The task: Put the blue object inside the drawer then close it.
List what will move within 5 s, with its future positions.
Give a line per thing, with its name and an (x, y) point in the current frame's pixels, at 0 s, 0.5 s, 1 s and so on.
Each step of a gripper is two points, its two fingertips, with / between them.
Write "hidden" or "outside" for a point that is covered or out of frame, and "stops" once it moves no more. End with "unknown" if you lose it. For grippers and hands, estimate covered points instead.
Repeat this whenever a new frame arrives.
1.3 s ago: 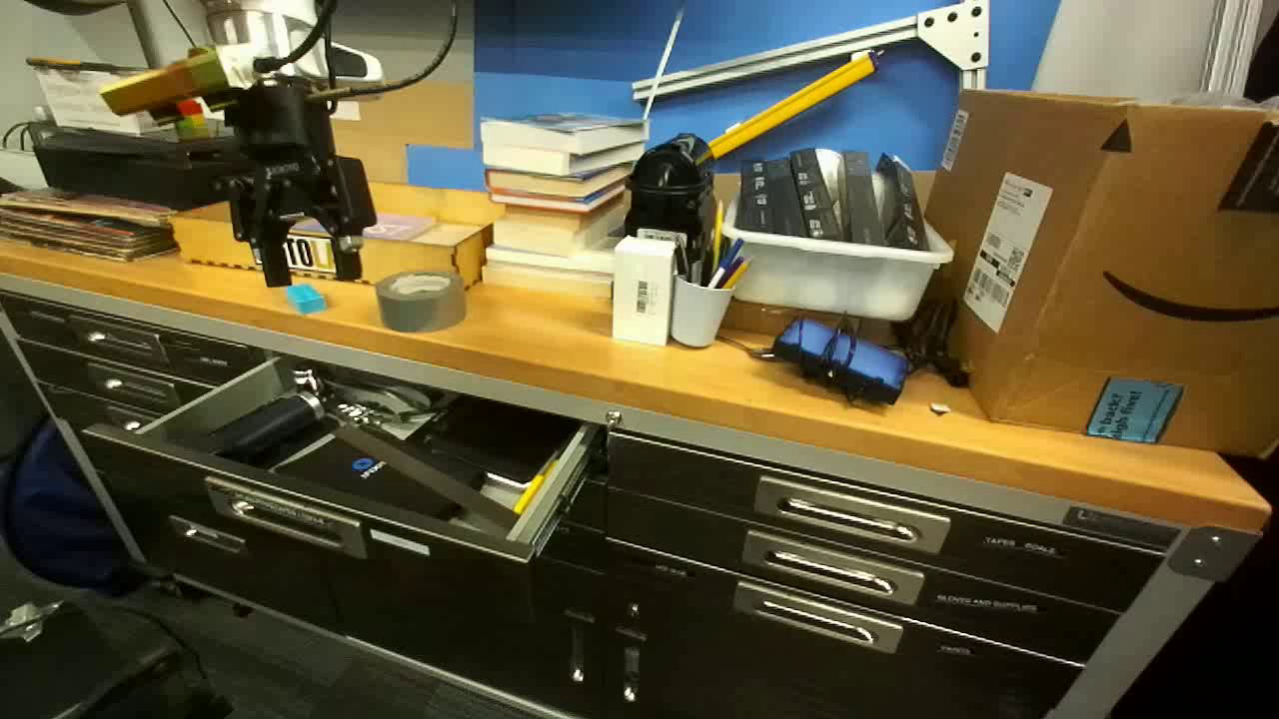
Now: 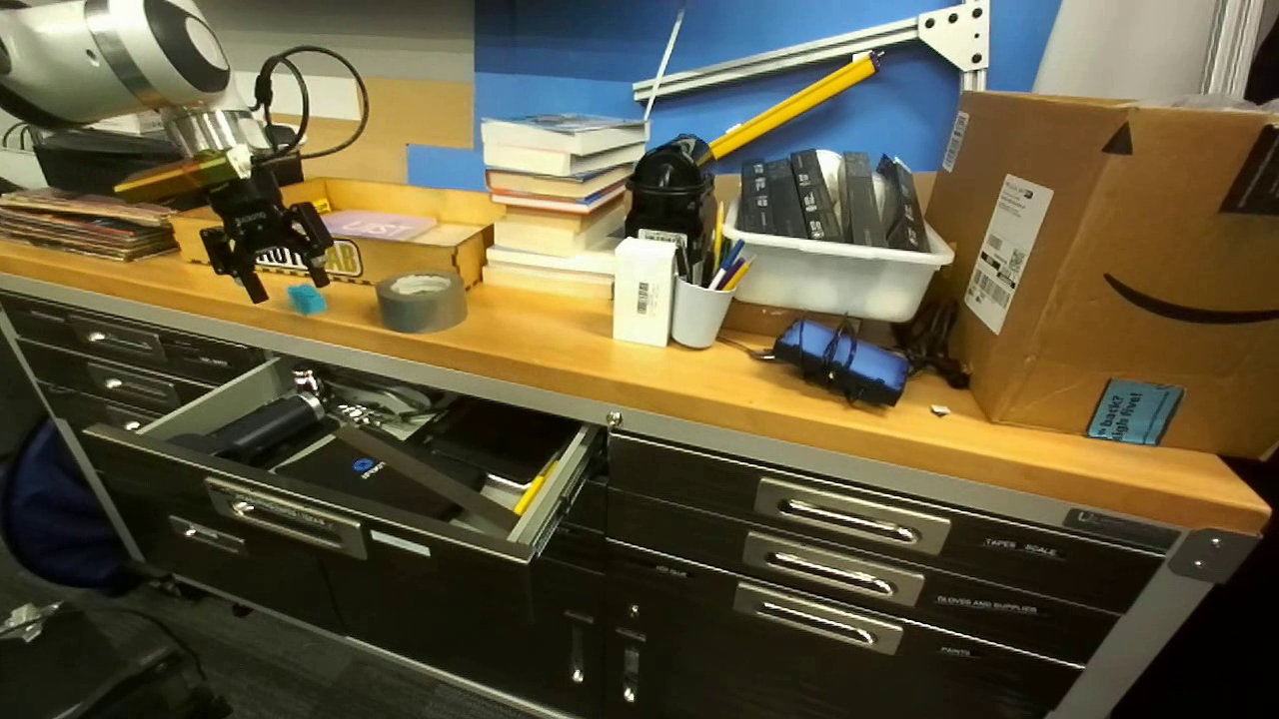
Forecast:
small blue block: (306, 300) (306, 300) (308, 298) (309, 296) (308, 294) (304, 294) (285, 356) (256, 390) (226, 418) hidden hidden
gripper: (324, 285)/(267, 300) (353, 277)/(294, 289) (362, 283)/(296, 292) (355, 293)/(288, 303) (331, 305)/(290, 312) (315, 318)/(308, 319) (297, 372)/(297, 372) (299, 407)/(293, 407) (308, 436)/(263, 431) (254, 484)/(203, 457) (250, 550)/(207, 515)

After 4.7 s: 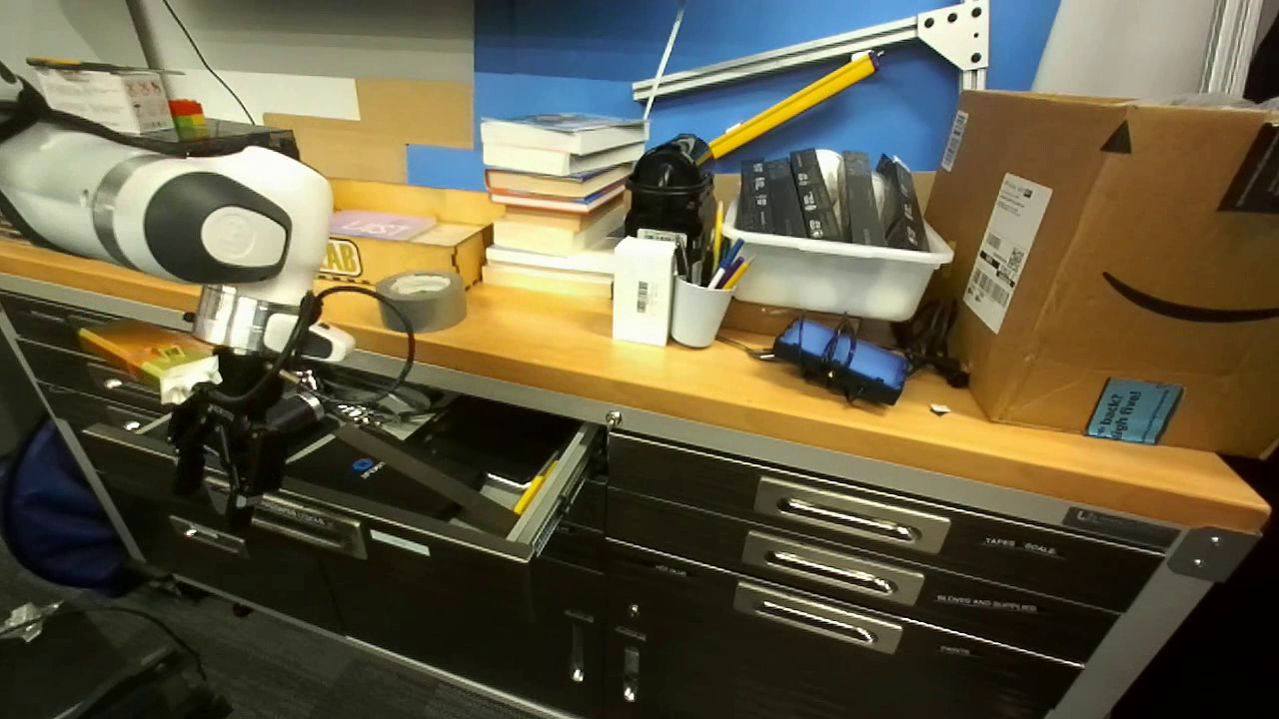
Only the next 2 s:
black drawer with metal handle: (354, 467) (372, 454) (409, 432) (424, 421) (431, 416)
gripper: (237, 524)/(188, 493) (274, 545)/(241, 507) (349, 489)/(336, 452) (398, 451)/(395, 422) (374, 432)/(369, 407)

